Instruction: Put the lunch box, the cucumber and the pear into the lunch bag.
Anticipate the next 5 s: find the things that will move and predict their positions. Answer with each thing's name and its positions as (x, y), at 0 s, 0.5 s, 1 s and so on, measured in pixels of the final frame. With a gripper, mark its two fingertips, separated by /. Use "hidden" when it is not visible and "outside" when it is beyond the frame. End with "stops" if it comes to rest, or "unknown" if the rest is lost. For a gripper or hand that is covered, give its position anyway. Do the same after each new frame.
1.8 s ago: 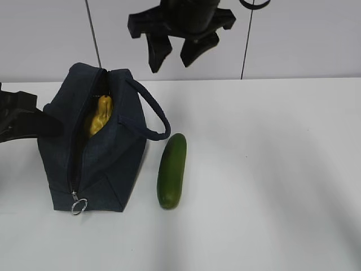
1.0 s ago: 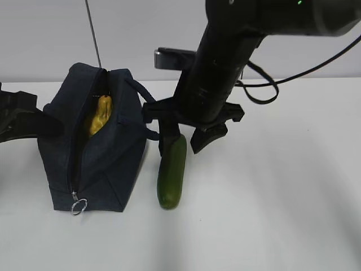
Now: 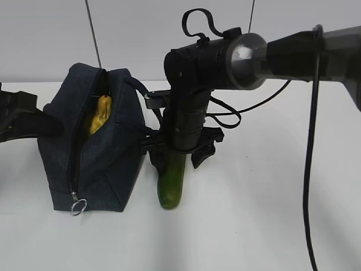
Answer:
green cucumber: (172, 171) (183, 167) (193, 164) (174, 147) (135, 121) (96, 95) (89, 103) (89, 119) (90, 135) (92, 140) (127, 135)
navy lunch bag: (94, 140) (94, 140) (94, 140) (94, 140) (94, 140) (94, 140) (94, 140) (94, 140) (94, 140) (94, 140) (123, 138)
yellow pear: (100, 116) (100, 116) (100, 116) hidden hidden hidden hidden hidden (102, 117) (106, 119) (127, 124)
robot's left gripper: (61, 129)/(61, 129) (61, 129)/(61, 129) (61, 129)/(61, 129) (61, 129)/(61, 129) (61, 129)/(61, 129) (61, 129)/(61, 129) (61, 129)/(61, 129) (61, 129)/(61, 129) (61, 129)/(61, 129) (61, 129)/(61, 129) (77, 125)/(77, 125)
robot's right gripper: (160, 170)/(190, 164) (177, 178)/(203, 172) (189, 175)/(208, 170) (185, 119)/(205, 114) (120, 73)/(143, 74) (73, 86)/(98, 87) (69, 116)/(100, 115) (85, 84)/(117, 78) (111, 95)/(141, 87) (126, 120)/(131, 119) (154, 109)/(154, 109)

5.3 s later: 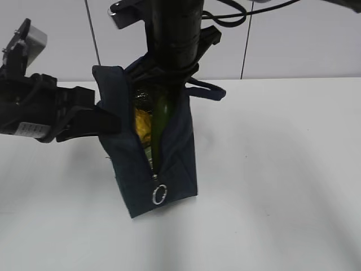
green cucumber: (160, 130) (172, 136) (182, 142) (178, 151) (176, 151) stops
navy lunch bag: (151, 135) (161, 142) (169, 148) (169, 151) stops
yellow pear: (143, 125) (155, 127) (166, 129) (169, 129) hidden hidden hidden hidden hidden hidden hidden
robot's left gripper: (118, 126)/(118, 126) (143, 125)/(143, 125) (148, 140)/(149, 140) (145, 142)/(151, 140) (130, 129)/(145, 130) (120, 181)/(129, 192) (99, 210)/(109, 220) (105, 178)/(118, 185) (112, 160)/(126, 162) (114, 159)/(128, 160) (111, 140)/(126, 140)
robot's right gripper: (173, 89)/(173, 89) (192, 87)/(192, 87) (210, 106)/(210, 106) (189, 119)/(197, 115) (184, 111)/(204, 101) (196, 51)/(219, 42) outside (348, 123)/outside (292, 158)/(313, 137) (275, 173)/(296, 158) (268, 199)/(288, 181)

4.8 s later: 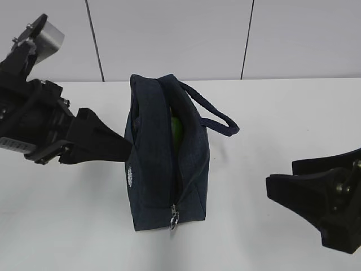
navy lunch bag: (168, 152) (168, 152) (168, 152) (168, 152) (168, 152) (166, 151) (165, 147) stops
robot's left gripper: (113, 153)/(127, 153) (112, 133)/(128, 134) (149, 141)/(166, 150) (134, 135)/(150, 142) (139, 169)/(154, 175) (147, 166)/(147, 167) (144, 154)/(144, 154) (143, 147)/(143, 147) stops
robot's right gripper: (269, 185)/(291, 171) (272, 190)/(293, 174) (274, 176)/(296, 161) (251, 192)/(270, 178) (246, 201)/(265, 186) (247, 206)/(262, 193) (216, 222)/(229, 204) (177, 237)/(188, 216) (153, 243)/(166, 222) (154, 233)/(168, 214) (151, 233)/(166, 214)

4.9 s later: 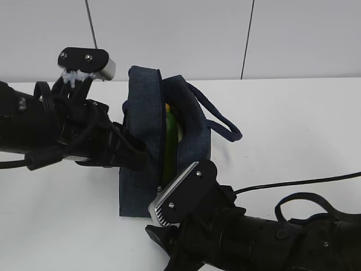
robot's right gripper: (151, 231)/(165, 213) (149, 231)/(168, 211) (153, 235)/(172, 215) (145, 233)/(164, 214) (154, 225)/(174, 206) (155, 222)/(174, 202) (143, 221)/(162, 200) (147, 219)/(166, 201) (152, 213)/(164, 203) (158, 208)/(169, 198) (159, 198)/(170, 189)

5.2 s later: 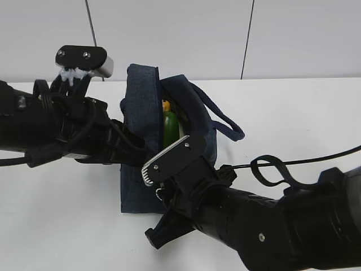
robot's left gripper: (143, 146)/(143, 146) (143, 146)/(143, 146) (143, 146)/(143, 146) (143, 146)/(143, 146) (143, 146)/(143, 146) (142, 148)/(143, 148) (141, 146)/(141, 146) (141, 147)/(141, 147) (141, 147)/(141, 148) (142, 153)/(142, 153) (142, 163)/(142, 163)
robot's right gripper: (165, 197)/(173, 190) (165, 201)/(172, 194) (165, 204)/(171, 197) (163, 203)/(170, 197) (164, 200)/(164, 200) (163, 207)/(163, 207) (157, 209)/(157, 209) (153, 194)/(153, 194) (158, 174)/(158, 174) (172, 146)/(172, 146) (168, 129)/(168, 129)

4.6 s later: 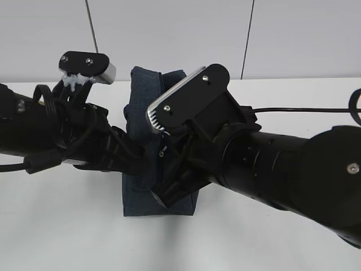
navy lunch bag: (163, 143) (163, 145) (164, 147) (164, 148) (163, 148) (163, 149) stops
robot's left gripper: (142, 155)/(142, 155) (142, 167)/(142, 167) (141, 177)/(141, 178) (141, 180)/(141, 180) (140, 184)/(140, 184) (139, 184)/(139, 185) (139, 185)/(139, 185) (139, 189)/(139, 189) (138, 192)/(138, 192) (138, 193)/(138, 193) (140, 176)/(147, 179)
robot's right gripper: (172, 142)/(172, 142) (166, 122)/(166, 122) (160, 105)/(160, 105) (165, 94)/(165, 94) (155, 84)/(155, 84) (156, 70)/(156, 70) (157, 60)/(157, 60) (160, 57)/(160, 57) (173, 65)/(173, 65) (171, 75)/(171, 75) (170, 61)/(170, 61)

